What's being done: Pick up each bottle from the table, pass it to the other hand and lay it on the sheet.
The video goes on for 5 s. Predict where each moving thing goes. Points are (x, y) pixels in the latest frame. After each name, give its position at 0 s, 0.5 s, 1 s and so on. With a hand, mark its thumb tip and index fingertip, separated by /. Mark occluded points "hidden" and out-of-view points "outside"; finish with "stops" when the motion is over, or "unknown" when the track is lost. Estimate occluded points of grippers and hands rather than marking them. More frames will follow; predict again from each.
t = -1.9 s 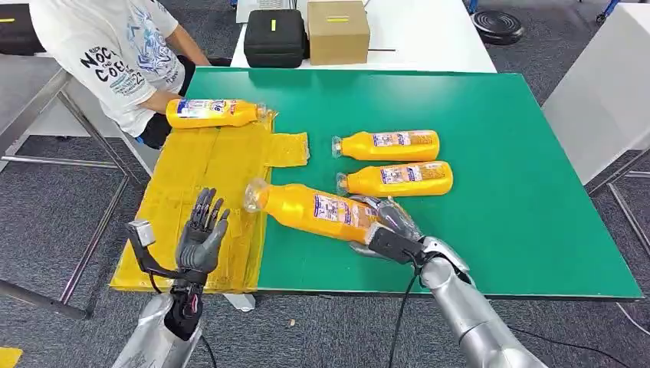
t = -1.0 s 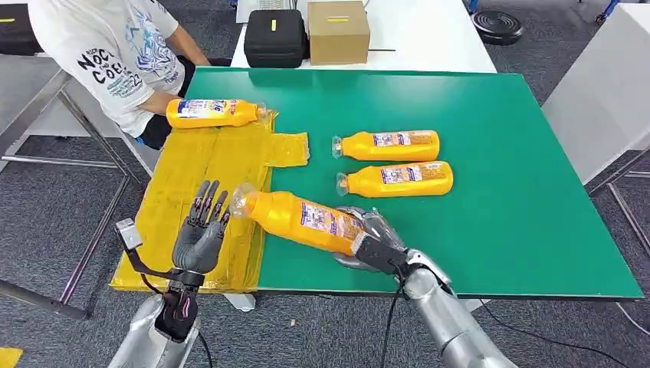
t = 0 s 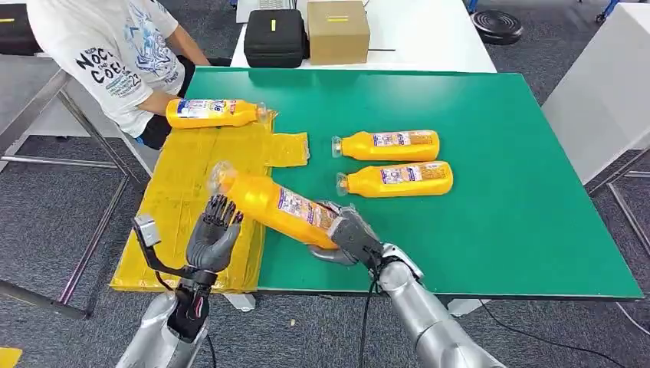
orange detergent bottle: (278, 208) (282, 221) (275, 229) (262, 233) (262, 234) (264, 237) (266, 238) (267, 237) (244, 215) (203, 174) (211, 167)
left robot hand: (238, 225)/(213, 196) (239, 223)/(218, 190) (241, 222)/(227, 179) (244, 220)/(233, 179) (242, 216)/(242, 185) (241, 213)/(235, 199) (242, 212)/(234, 198) (240, 207)/(234, 196) (216, 188)/(209, 179) (203, 157)/(185, 145) (242, 166)/(225, 137)
right robot hand: (310, 249)/(319, 203) (310, 259)/(316, 215) (307, 268)/(312, 222) (298, 271)/(302, 225) (298, 272)/(302, 226) (300, 273)/(303, 225) (304, 262)/(306, 206) (316, 227)/(309, 186) (330, 215)/(316, 178) (350, 216)/(337, 177) (360, 211)/(345, 175)

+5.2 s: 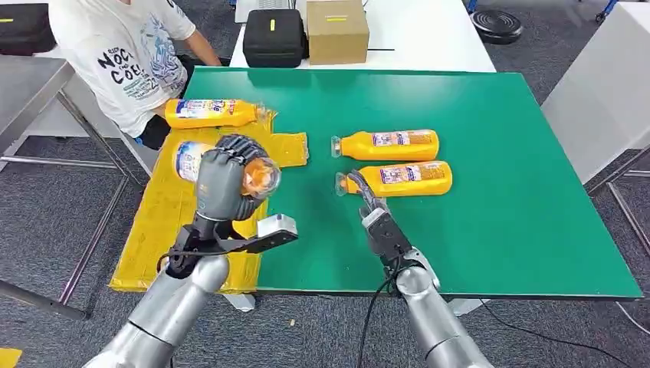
orange detergent bottle: (223, 169) (218, 198) (203, 216) (201, 220) (199, 223) (200, 222) (200, 221) (201, 221) (200, 222) (199, 223) (208, 162)
left robot hand: (254, 201)/(260, 151) (260, 222)/(273, 187) (254, 236)/(261, 208) (252, 243)/(259, 214) (251, 249)/(258, 218) (252, 248)/(262, 209) (254, 247)/(267, 198) (255, 247)/(268, 201) (254, 250)/(267, 205) (256, 264)/(270, 212) (263, 228)/(237, 170)
right robot hand: (363, 211)/(349, 174) (374, 209)/(362, 171) (382, 207)/(370, 168) (380, 209)/(368, 169) (379, 210)/(367, 171) (378, 211)/(366, 172) (378, 211)/(366, 173) (379, 211)/(366, 172) (380, 211)/(368, 173) stops
human hand: outside outside outside outside outside outside outside outside (158, 63)/(165, 69) (178, 194)/(162, 215) (176, 143)/(174, 157)

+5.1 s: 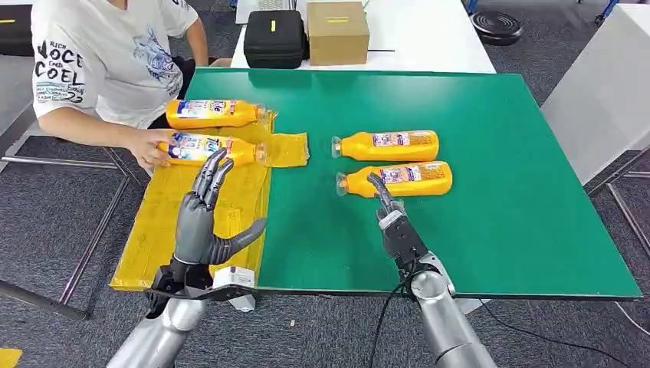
orange detergent bottle: (210, 149) (213, 138) stops
orange detergent bottle: (398, 180) (398, 180) (398, 180) (398, 180) (401, 180) (405, 179) (409, 179) (410, 179) (410, 179) (421, 178) (421, 178)
left robot hand: (264, 221)/(231, 162) (249, 214)/(202, 164) (243, 210)/(192, 167) (245, 208)/(195, 169) (247, 208)/(197, 169) (249, 208)/(199, 169) (251, 207)/(201, 169) (251, 208)/(201, 168) (252, 206)/(202, 168) stops
right robot hand: (380, 215)/(369, 177) (371, 205)/(381, 164) (385, 189)/(398, 143) (401, 186)/(407, 134) (407, 194)/(409, 139) (410, 199)/(410, 146) (414, 205)/(411, 153) (418, 203)/(415, 150) (432, 216)/(431, 164) (447, 206)/(447, 160) (443, 200)/(446, 151)
human hand: (176, 133)/(177, 145) (175, 120)/(181, 130) (167, 95)/(175, 104) outside outside outside outside outside outside outside outside

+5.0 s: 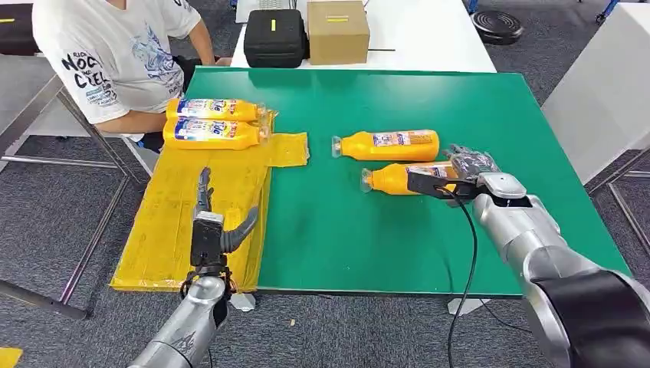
orange detergent bottle: (421, 178) (422, 178) (423, 178) (427, 180) (423, 196) (417, 224) (419, 245) stops
orange detergent bottle: (389, 145) (389, 145) (389, 145) (389, 145) (389, 145) (389, 145) (389, 145) (393, 156) (408, 200) (408, 206) (407, 205)
left robot hand: (256, 207)/(207, 168) (256, 208)/(208, 168) (257, 207)/(210, 167) (259, 206)/(212, 167) (260, 211)/(213, 171) (258, 215)/(209, 175) (253, 214)/(200, 176) (243, 213)/(188, 177) stops
right robot hand: (443, 200)/(446, 151) (441, 195)/(446, 147) (443, 196)/(450, 151) (446, 201)/(457, 162) (442, 180)/(451, 130) (424, 138)/(437, 76) (404, 135)/(434, 71) (390, 162)/(430, 100) (386, 168)/(428, 108) (384, 171)/(425, 111) (370, 193)/(397, 131)
human hand: outside (166, 17)/(175, 28) (286, 107)/(288, 121) (373, 175)/(375, 189) (369, 184)/(372, 197) (361, 205)/(366, 223) (362, 206)/(368, 226) (365, 144)/(371, 161) (362, 182)/(367, 199) (357, 176)/(370, 198) (265, 78)/(271, 88)

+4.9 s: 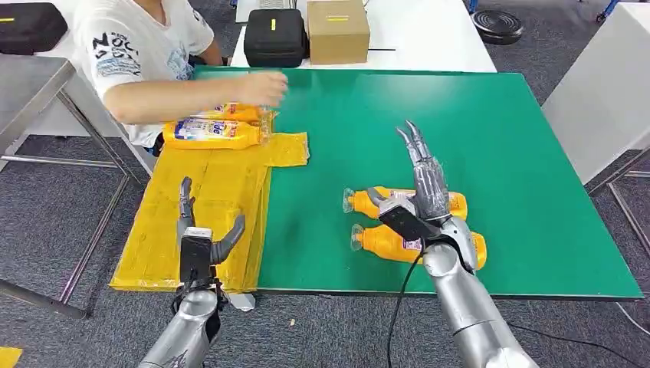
left robot hand: (242, 216)/(187, 178) (240, 222)/(186, 185) (229, 229)/(171, 194) (226, 229)/(166, 195) (227, 229)/(169, 193) (229, 222)/(170, 188) (230, 222)/(171, 188) (227, 224)/(170, 191) (221, 228)/(159, 196) (216, 232)/(153, 200) (216, 235)/(155, 204)
right robot hand: (370, 190)/(398, 129) (371, 205)/(394, 141) (381, 244)/(396, 178) (389, 260)/(401, 197) (400, 257)/(420, 204) (414, 237)/(435, 185) (416, 230)/(435, 179) (414, 230)/(431, 180) (408, 232)/(424, 166) (435, 247)/(454, 183) (460, 250)/(472, 186)
human hand: (281, 75)/(287, 85) (201, 90)/(204, 99) outside outside outside outside outside outside outside outside outside

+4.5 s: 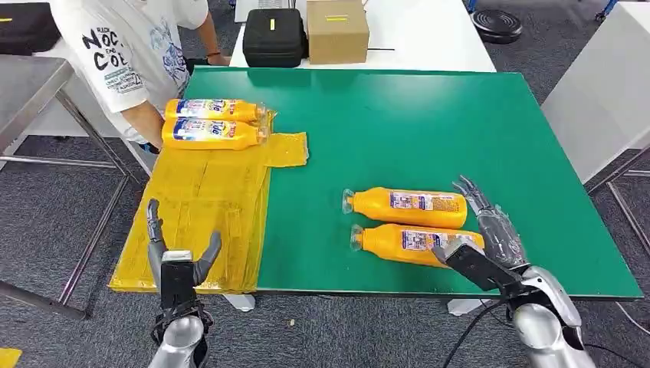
right robot hand: (435, 247)/(454, 183) (460, 250)/(472, 186) (485, 253)/(490, 189) (476, 244)/(474, 182) (459, 232)/(450, 173) (442, 228)/(432, 179) (433, 241)/(416, 192) (432, 257)/(413, 204) (432, 270)/(416, 217) (432, 279)/(419, 226) (435, 260)/(428, 208)

